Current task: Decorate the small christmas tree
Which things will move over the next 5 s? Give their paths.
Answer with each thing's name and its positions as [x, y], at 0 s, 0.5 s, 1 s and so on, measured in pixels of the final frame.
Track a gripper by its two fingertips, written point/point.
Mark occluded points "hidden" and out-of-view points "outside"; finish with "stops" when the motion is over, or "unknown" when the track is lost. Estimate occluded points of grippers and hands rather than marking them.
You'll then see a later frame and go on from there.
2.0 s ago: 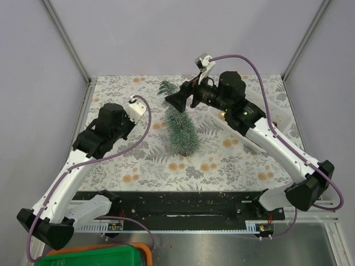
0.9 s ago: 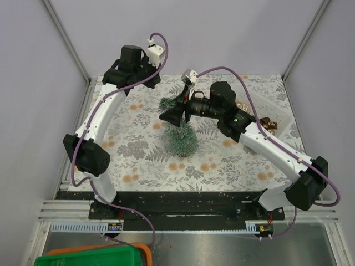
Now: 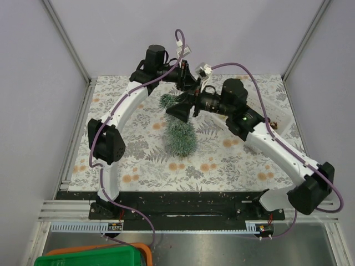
small green Christmas tree: [179, 128] [176, 124] [176, 123] [176, 123] [176, 123] [175, 124] [176, 125] [179, 125] [182, 121] [184, 121] [187, 122]
robot's left gripper: [201, 87]/[202, 88] [202, 86]/[202, 88] [202, 90]/[202, 92] [202, 90]/[202, 92] [202, 90]/[202, 92] [202, 89]/[199, 95] [174, 74]/[175, 85] [173, 82]/[173, 93] [170, 88]/[170, 101] [175, 102]/[175, 113] [180, 102]/[180, 113]
robot's right gripper: [167, 110]/[175, 99] [202, 106]/[214, 97] [203, 113]/[211, 113] [195, 100]/[198, 100] [186, 98]/[188, 95] [188, 101]/[188, 101] [203, 111]/[203, 111] [200, 140]/[200, 140] [186, 153]/[187, 153] [175, 157]/[181, 153] [178, 166]/[184, 162]

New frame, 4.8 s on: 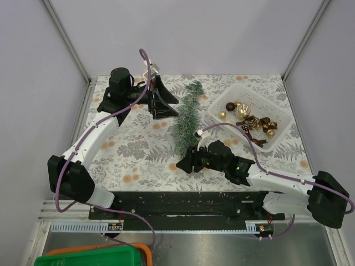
robot's left gripper: [179, 102]/[179, 113] [182, 107]/[182, 117] [180, 105]/[181, 116] [176, 103]/[179, 115] [175, 106]/[179, 118] [175, 107]/[178, 118] [175, 106]/[178, 118] [174, 105]/[178, 117] [164, 111]/[169, 130] [184, 157]/[176, 182] [207, 147]/[199, 168]
robot's right gripper: [177, 164]/[183, 161] [175, 164]/[184, 163] [183, 169]/[195, 168] [178, 166]/[192, 166] [168, 154]/[185, 152] [182, 154]/[199, 152] [186, 160]/[206, 157] [199, 159]/[220, 156] [203, 137]/[226, 133] [191, 115]/[214, 112] [194, 107]/[217, 105]

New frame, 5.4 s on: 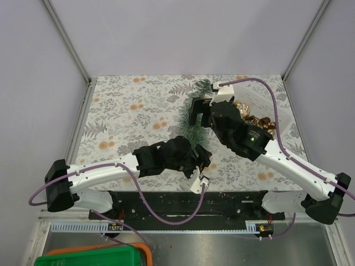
small green Christmas tree: [194, 123] [194, 123] [195, 123] [197, 124] [197, 127] [196, 129] [195, 130] [196, 131] [197, 129] [198, 131] [196, 133]
robot's left gripper: [212, 155]/[204, 168] [200, 157]/[200, 158] [182, 155]/[182, 155] [174, 144]/[174, 144] [176, 136]/[176, 136] [181, 126]/[182, 129] [178, 117]/[184, 137] [158, 120]/[166, 142] [167, 93]/[177, 108] [189, 102]/[197, 114] [191, 115]/[198, 126]
robot's right gripper: [190, 109]/[212, 107] [183, 112]/[203, 110] [190, 118]/[205, 117] [197, 122]/[208, 120] [195, 130]/[204, 127] [189, 132]/[197, 128] [190, 134]/[198, 130] [196, 137]/[204, 132] [205, 140]/[219, 134] [200, 158]/[212, 157] [197, 166]/[210, 168]

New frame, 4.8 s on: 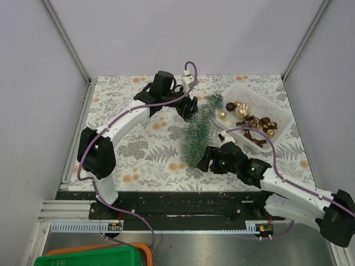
small green Christmas tree: [199, 132] [189, 136] [181, 140] stops
brown ribbon garland: [257, 129] [257, 129] [257, 129] [257, 129] [257, 129] [257, 129] [257, 127] [258, 118] [257, 117] [253, 108] [236, 93]
small pine cone: [252, 120] [252, 120] [252, 120] hidden [252, 120] [252, 120] [253, 119] [255, 112] [254, 113] [251, 101] [237, 79]
robot's left gripper: [196, 108]/[203, 119] [182, 119]/[189, 130] [168, 126]/[178, 137] [153, 118]/[167, 128] [139, 112]/[154, 121] [133, 117]/[148, 125] [133, 119]/[148, 128] [134, 120]/[148, 129] [134, 120]/[148, 129] [133, 120]/[148, 130] [119, 88]/[137, 102]
robot's right gripper: [197, 165]/[210, 166] [200, 156]/[213, 159] [190, 144]/[203, 146] [218, 117]/[234, 124] [258, 116]/[270, 127] [258, 124]/[264, 132] [256, 119]/[260, 124] [261, 116]/[261, 116] [267, 114]/[267, 114] [265, 101]/[265, 101] [248, 79]/[248, 79]

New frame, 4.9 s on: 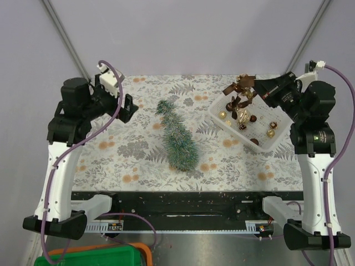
brown ribbon garland: [240, 93] [205, 92] [186, 99] [182, 107] [183, 113] [184, 119] [185, 123] [185, 127] [184, 134] [183, 139] [184, 139]
small pine cone: [241, 79] [204, 78] [183, 86] [179, 93] [182, 99] [184, 106] [184, 110] [184, 113] hidden [183, 99] [182, 101]
robot's left gripper: [120, 93]/[139, 106] [131, 97]/[144, 116] [143, 116]/[150, 137] [173, 116]/[176, 139] [187, 114]/[188, 121] [174, 130]/[175, 135] [166, 142]/[167, 144] [161, 139]/[161, 140] [161, 136]/[161, 136] [156, 127]/[165, 143] [153, 124]/[165, 144]
robot's right gripper: [252, 82]/[252, 82] [212, 76]/[212, 77] [192, 86]/[192, 86] [185, 93]/[185, 93] [192, 98]/[192, 98] [198, 105]/[198, 105] [194, 108]/[194, 108] [189, 116]/[192, 116] [189, 123]/[193, 123] [192, 130]/[200, 130] [197, 134]/[209, 134]

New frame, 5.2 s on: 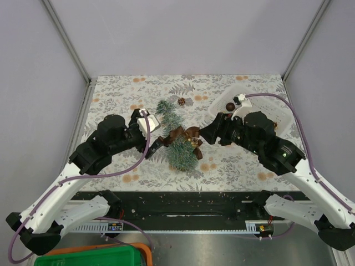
small dark brown bauble: hidden hidden [253, 119] [253, 119] [253, 119] [252, 119] [244, 112] [227, 96] [202, 99] [189, 107] [187, 113]
robot's left gripper: [151, 124]/[163, 143] [143, 125]/[157, 143] [119, 102]/[138, 113] [117, 109]/[135, 117] [119, 115]/[136, 124] [119, 115]/[136, 125] [121, 115]/[137, 124] [125, 118]/[140, 127] [127, 120]/[142, 130] [129, 121]/[143, 131] [131, 121]/[145, 131]
robot's right gripper: [199, 131]/[211, 130] [209, 124]/[223, 124] [247, 98]/[260, 106] [253, 107]/[263, 115] [251, 113]/[259, 119] [251, 118]/[256, 122] [254, 107]/[260, 112] [228, 92]/[233, 96] [203, 95]/[205, 94] [183, 109]/[188, 107] [183, 115]/[188, 112]

